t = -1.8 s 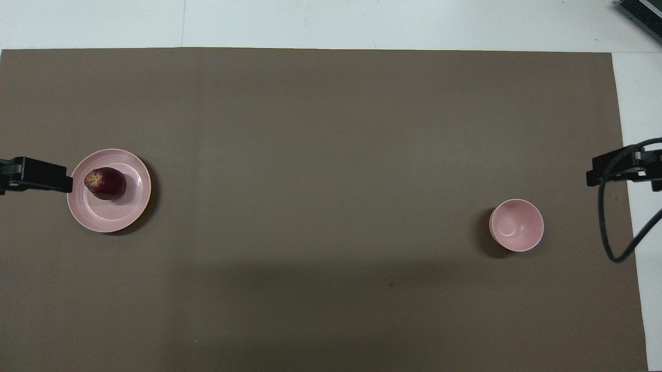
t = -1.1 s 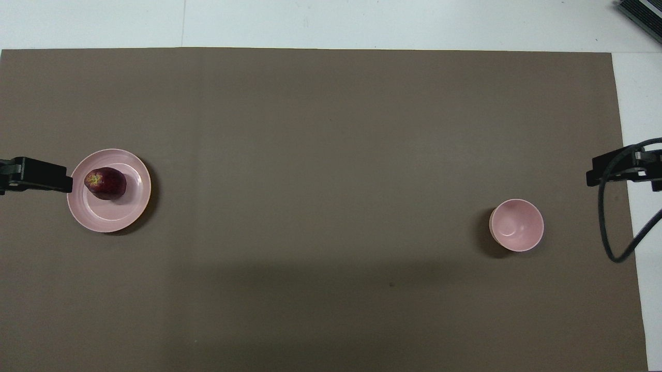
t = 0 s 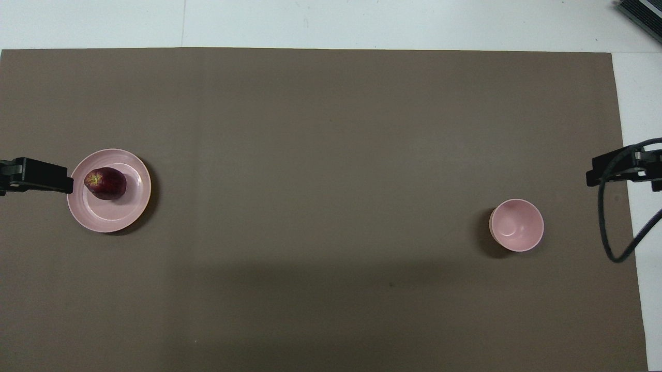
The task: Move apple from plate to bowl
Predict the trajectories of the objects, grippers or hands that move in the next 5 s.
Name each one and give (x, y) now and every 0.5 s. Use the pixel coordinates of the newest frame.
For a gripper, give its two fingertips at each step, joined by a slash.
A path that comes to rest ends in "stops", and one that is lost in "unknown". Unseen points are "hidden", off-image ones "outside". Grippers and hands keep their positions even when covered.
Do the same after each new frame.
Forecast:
robot's left gripper: (65, 185)/(2, 188) (65, 186)/(1, 189) (65, 187)/(2, 190) (64, 187)/(1, 190) (64, 189)/(3, 194) (56, 169)/(4, 177) (80, 171)/(36, 177) (115, 175)/(78, 180) (120, 180)/(83, 185) (122, 183)/(86, 189) (119, 184)/(91, 189)

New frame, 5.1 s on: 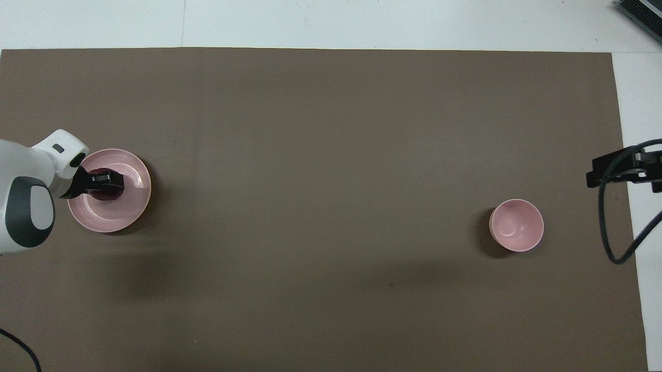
dark red apple: (104, 184) (106, 183) (104, 182) (98, 166) (104, 149) (141, 145) (195, 147) (249, 149) (263, 160) (284, 172) (291, 184)
robot's left gripper: (120, 184)/(92, 188) (122, 184)/(95, 188) (117, 178)/(90, 183) (108, 157)/(84, 167) (117, 143)/(101, 158) (137, 123)/(135, 143) (186, 127)/(188, 149) (259, 141)/(253, 159) (275, 154)/(266, 171) (299, 168)/(287, 183) (305, 181)/(292, 194)
robot's right gripper: (654, 185)/(593, 180) (654, 185)/(593, 180) (655, 185)/(593, 180) (655, 185)/(593, 180) (648, 186)/(588, 181) (566, 208)/(519, 199) (486, 223)/(446, 191) (416, 216)/(388, 165) (370, 214)/(355, 154) (321, 213)/(311, 154) (309, 211)/(303, 150)

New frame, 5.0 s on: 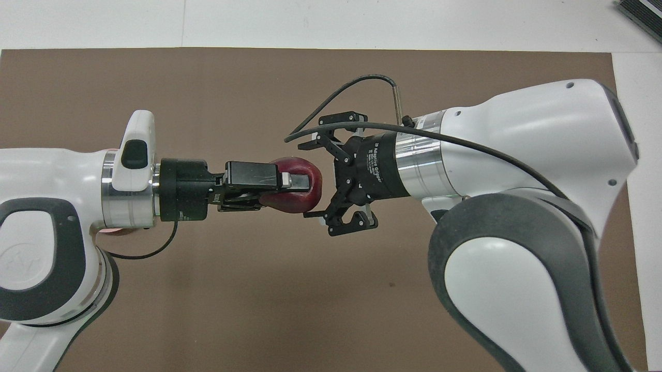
dark red apple: (292, 185) (292, 186) (292, 189) (299, 182) (338, 171) (405, 175) (480, 190) (523, 188) (547, 195) (540, 209) (533, 222)
robot's left gripper: (305, 181)/(292, 194) (306, 183)/(293, 195) (311, 186)/(297, 198) (304, 181)/(287, 199) (265, 165)/(247, 188) (221, 185)/(182, 202) (145, 194)/(96, 207) (97, 201)/(39, 202) (93, 205)/(34, 207) (63, 205)/(1, 209) (61, 199)/outside
robot's right gripper: (308, 211)/(303, 150) (300, 216)/(296, 156) (292, 216)/(287, 166) (299, 209)/(294, 161) (338, 193)/(323, 148) (415, 187)/(386, 156) (489, 191)/(453, 181) (543, 186)/(503, 186) (567, 193)/(528, 192) (552, 208)/(519, 207) (545, 222)/(514, 220)

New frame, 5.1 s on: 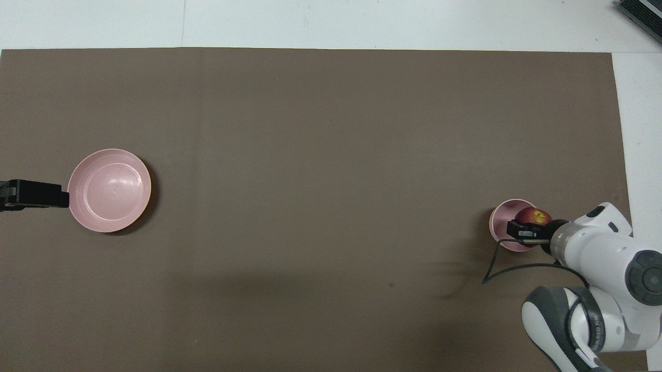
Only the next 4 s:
dark red apple: (532, 225) (521, 225) (511, 224) stops
robot's left gripper: (62, 199)/(0, 204) (59, 199)/outside (56, 202)/outside (57, 211)/outside (52, 212)/outside (41, 207)/outside (43, 201)/outside stops
robot's right gripper: (543, 224)/(513, 222) (544, 223)/(509, 221) (566, 215)/(522, 213) (601, 191)/(550, 187) (633, 175)/(576, 168) (644, 178)/(583, 172) (639, 163)/(579, 156) (631, 163)/(573, 156) (632, 163)/(574, 156)

